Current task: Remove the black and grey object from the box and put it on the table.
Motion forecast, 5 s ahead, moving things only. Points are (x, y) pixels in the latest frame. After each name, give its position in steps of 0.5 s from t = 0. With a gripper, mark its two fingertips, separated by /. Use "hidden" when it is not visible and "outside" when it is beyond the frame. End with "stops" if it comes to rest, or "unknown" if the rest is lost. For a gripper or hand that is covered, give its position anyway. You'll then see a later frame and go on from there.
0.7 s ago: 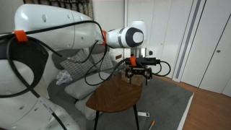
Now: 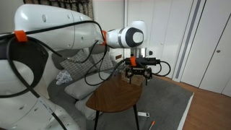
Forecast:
gripper: (146, 85)/(132, 84) (146, 84)/(132, 83) (138, 60)/(127, 61) (134, 58)/(125, 59) (134, 57)/(125, 58) (140, 62)/(132, 64) (145, 63)/(138, 65) (145, 63)/(138, 66) (141, 67)/(135, 70) (138, 70)/(134, 72) (139, 62)/(134, 64)

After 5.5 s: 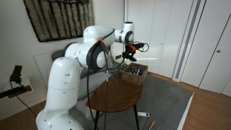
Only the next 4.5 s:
black and grey eraser: (130, 57) (120, 64) (106, 75) (93, 87) (95, 89) (99, 92) (97, 95) (95, 97) (98, 98) (101, 100)
gripper: (132, 58)/(127, 60) (123, 63)/(117, 64) (110, 77)/(104, 76) (98, 91)/(91, 89) (100, 93)/(94, 91) (105, 92)/(99, 92) (102, 95)/(96, 95) (101, 98)/(96, 97) (104, 98)/(98, 97) (105, 97)/(97, 96)

